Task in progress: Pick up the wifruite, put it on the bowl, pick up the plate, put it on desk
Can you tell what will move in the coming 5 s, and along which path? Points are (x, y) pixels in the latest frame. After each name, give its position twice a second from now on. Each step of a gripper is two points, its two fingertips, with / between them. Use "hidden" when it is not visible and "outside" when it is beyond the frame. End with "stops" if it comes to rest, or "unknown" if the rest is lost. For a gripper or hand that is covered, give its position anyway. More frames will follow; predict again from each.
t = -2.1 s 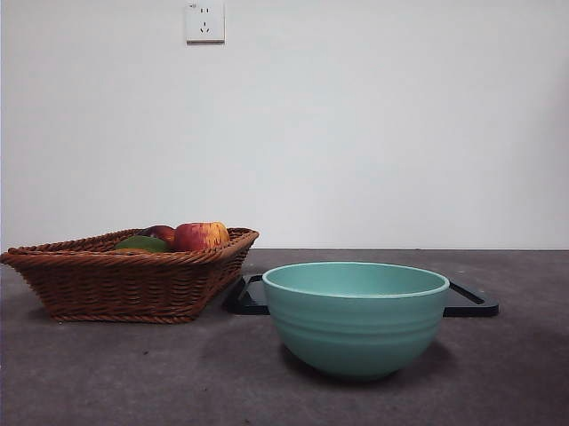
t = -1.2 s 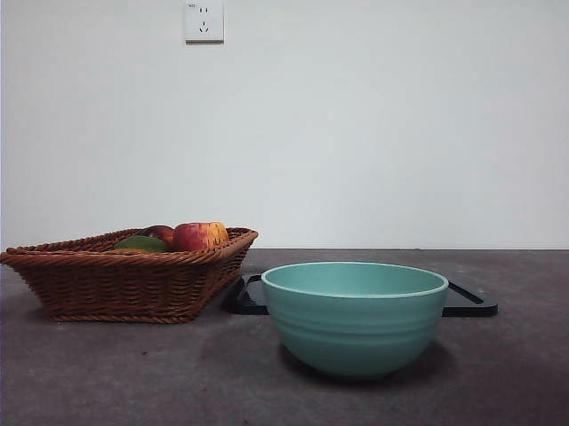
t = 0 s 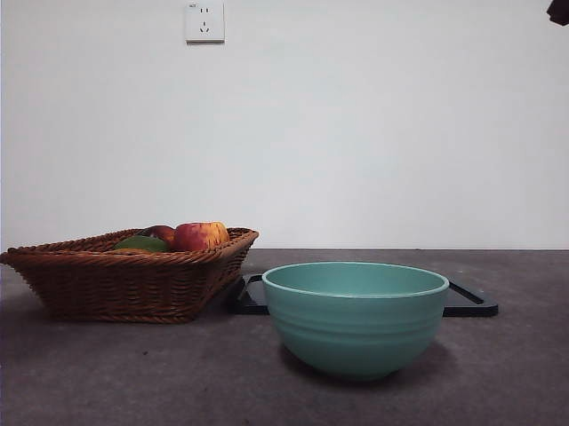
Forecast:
brown kiwifruit: (130, 270) (130, 270) (130, 270) (130, 270) (129, 270) (154, 180) (263, 192) (355, 283) (356, 316) stops
left black gripper: outside outside (44, 122)/(111, 83) (74, 198)/(142, 183) (101, 255)/(155, 252) (129, 170)/(185, 170) (236, 178)/(301, 182) (330, 267)/(400, 273) (326, 250)/(400, 245) (248, 111)/(315, 80) (151, 61)/(206, 1)
right black gripper: (549, 13)/(557, 23) (564, 54)/(567, 62) (564, 54)/(567, 62) (564, 54)/(567, 62) (564, 54)/(567, 62) (564, 54)/(567, 62) (565, 55)/(567, 63) (565, 55)/(567, 63) (565, 55)/(567, 63) (565, 55)/(567, 63) (566, 56)/(567, 71)

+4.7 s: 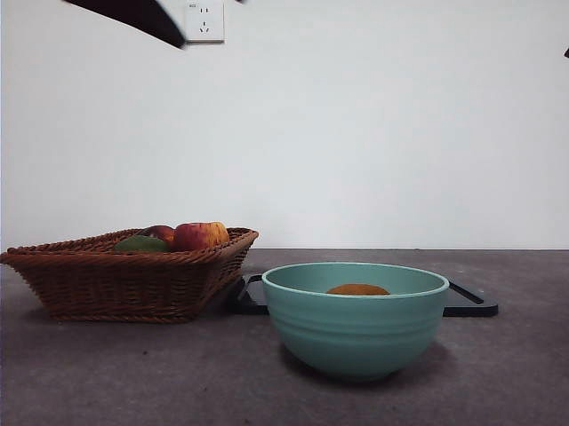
brown kiwifruit: (357, 317) (357, 317) (357, 317) (357, 317) (357, 317) (356, 316) (355, 315) hidden (347, 265) hidden hidden
teal bowl: (355, 319) (355, 319) (355, 319) (355, 319) (355, 319) (352, 318) (347, 278) (341, 213) (342, 245) (343, 268) (342, 269)
left black gripper: (183, 45)/(244, 1) (130, 71)/(181, 0) (97, 88)/(142, 0) stops
right black gripper: (565, 55)/(567, 63) (567, 57)/(567, 76) (539, 58)/(564, 98) (467, 108)/(530, 155) (415, 235)/(479, 247) (410, 272)/(439, 276) (402, 259)/(410, 258) (389, 200)/(397, 201) (385, 233)/(392, 235) (381, 234)/(405, 237) outside

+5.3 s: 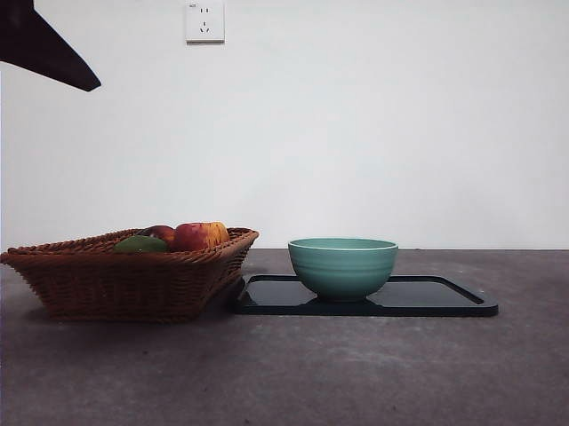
brown kiwifruit: hidden hidden hidden hidden hidden hidden hidden hidden (256, 63) (139, 31) (147, 171)
left black gripper: (96, 88)/(141, 0) (98, 87)/(142, 0) (119, 80)/(165, 0) (175, 60)/(225, 0) (300, 130)/(348, 97) (322, 231)/(368, 221) (329, 262)/(366, 257) (318, 187)/(356, 183) (233, 54)/(283, 51) (113, 21)/(171, 22) (120, 161)/(178, 162)

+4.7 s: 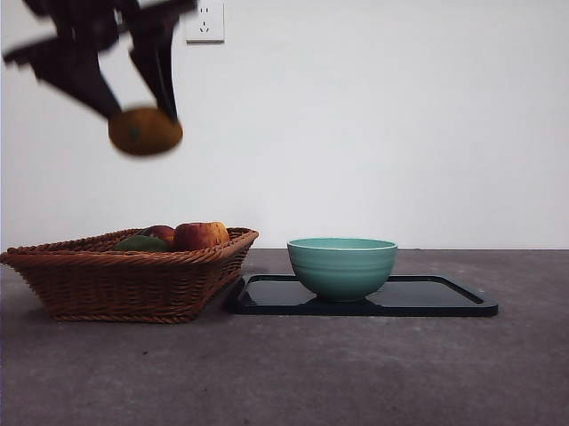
brown kiwifruit: (145, 131) (149, 205) (155, 265) stops
teal bowl: (342, 269) (342, 269) (342, 269) (342, 269) (342, 269) (342, 269) (342, 269) (343, 269) (346, 219) (364, 78) (370, 227)
left black gripper: (118, 120)/(175, 123) (121, 197)/(181, 196) (121, 214)/(185, 205) (117, 76)/(165, 8) (117, 72)/(162, 4) (116, 72)/(160, 4) stops
right black gripper: outside outside outside outside outside (398, 129)/(437, 145) (383, 184)/(420, 197) (377, 244)/(396, 249) (387, 207)/(394, 209) (419, 72)/(428, 75) (419, 202)/(430, 207)

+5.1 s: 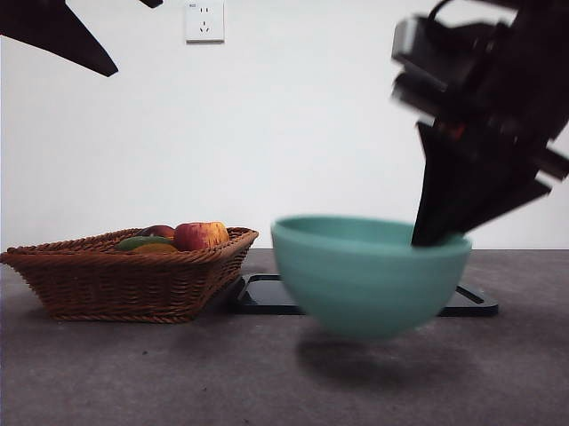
teal bowl: (371, 275) (354, 319) stops
left black gripper: (114, 74)/(157, 5) (112, 74)/(156, 5) (112, 75)/(155, 6) (110, 76)/(154, 7) (119, 59)/(141, 28) (125, 49)/(133, 40) outside outside outside outside outside
right black gripper: (417, 245)/(428, 250) (403, 279)/(420, 285) (402, 203)/(443, 216) (481, 117)/(519, 150) (534, 78)/(554, 98) (531, 80)/(542, 88) stops

